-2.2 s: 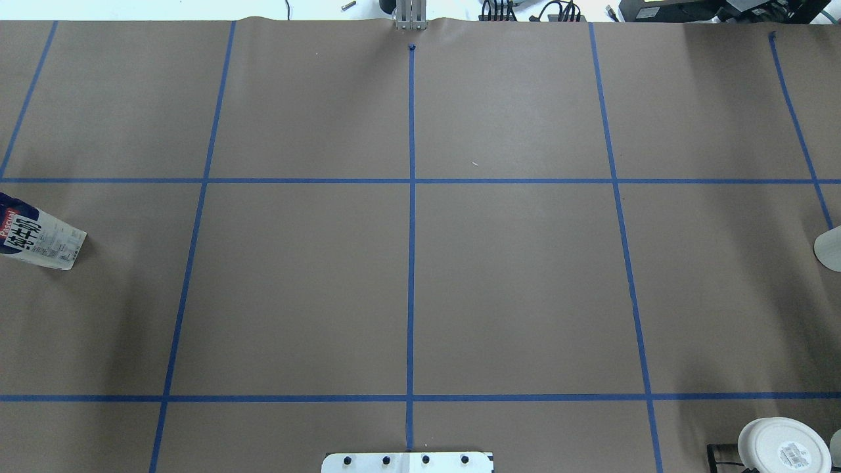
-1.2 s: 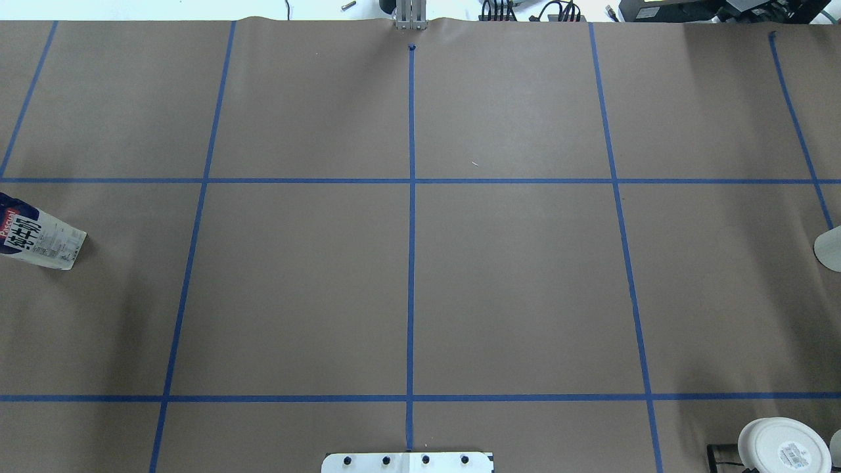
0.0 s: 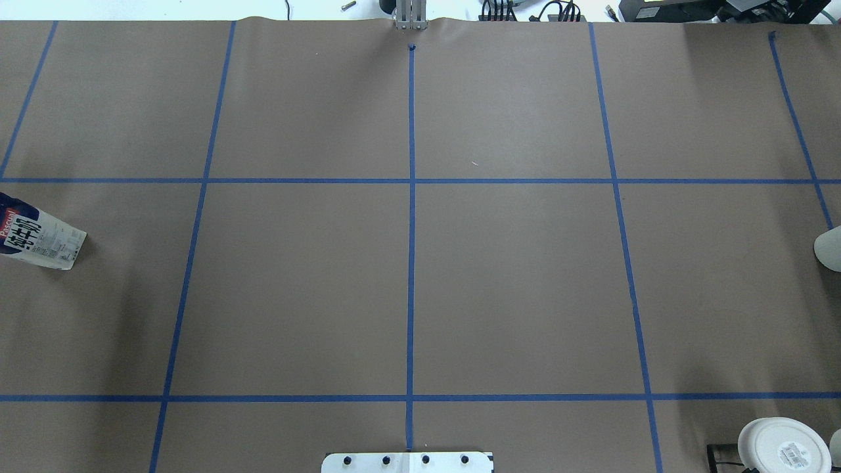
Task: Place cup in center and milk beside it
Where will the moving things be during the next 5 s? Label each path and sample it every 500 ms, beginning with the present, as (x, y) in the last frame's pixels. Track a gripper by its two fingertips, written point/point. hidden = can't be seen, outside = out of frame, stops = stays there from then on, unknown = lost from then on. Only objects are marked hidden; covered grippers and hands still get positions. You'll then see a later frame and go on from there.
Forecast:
white mug: (833, 248) (833, 248) (833, 248) (832, 243) (820, 206) (748, 153) (572, 155) (444, 172) (419, 175) stops
robot's right gripper: outside outside outside outside outside (789, 140)/(808, 139) (575, 157)/(594, 154) (459, 170)/(477, 168) (436, 172)/(455, 172) (435, 134)/(486, 140) (497, 141)/(549, 148)

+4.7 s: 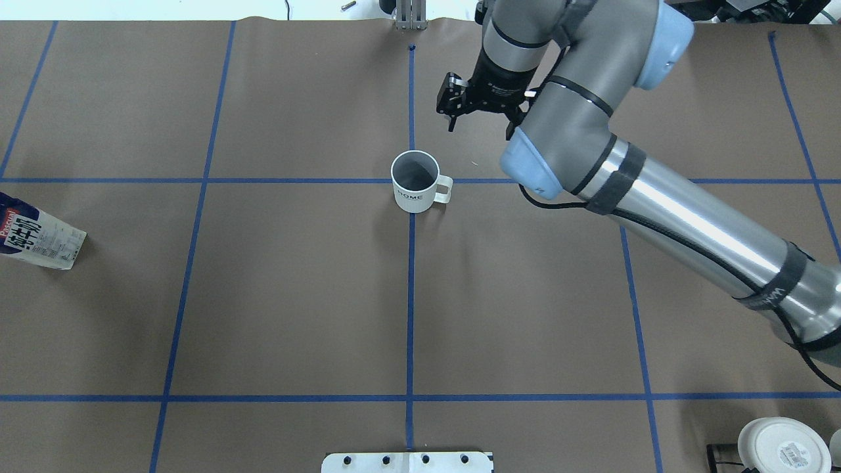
blue and white milk carton: (34, 234) (34, 234) (34, 234) (36, 233) (58, 224) (161, 181) (286, 168) (315, 175) (342, 182) (355, 185) (355, 185)
robot's left gripper: outside outside outside outside outside/(3, 212) (79, 125)/(112, 128) (255, 144)/(285, 145) (322, 140)/(351, 141) (319, 144)/(371, 147) (297, 144)/(357, 147) (163, 137)/(225, 149)
robot's right gripper: (452, 131)/(504, 138) (506, 145)/(559, 153) (520, 153)/(571, 161) (525, 158)/(577, 165) (570, 160)/(622, 166) (662, 168)/(715, 168) (721, 177)/(775, 173) (737, 181)/(791, 176) (739, 180)/(793, 175) (742, 177)/(797, 172) (781, 171)/(836, 164)

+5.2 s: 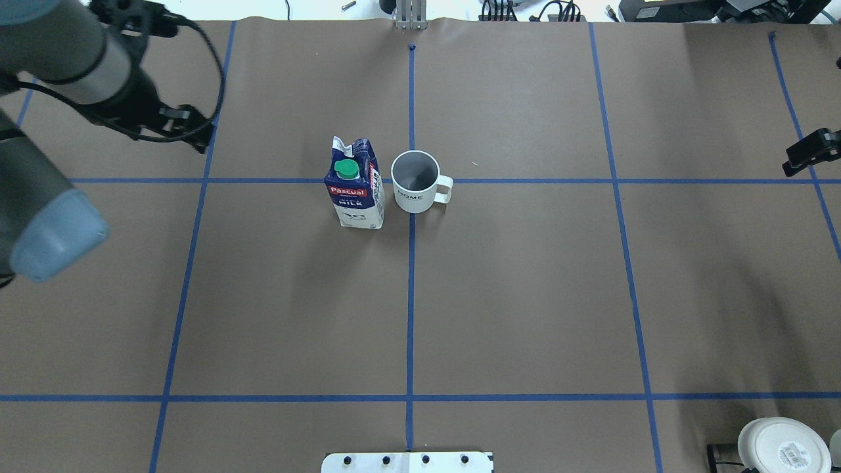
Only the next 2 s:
robot's left gripper: (85, 132)/(147, 148) outside outside outside outside
robot's right gripper: (800, 169)/outside (838, 165)/outside outside outside outside

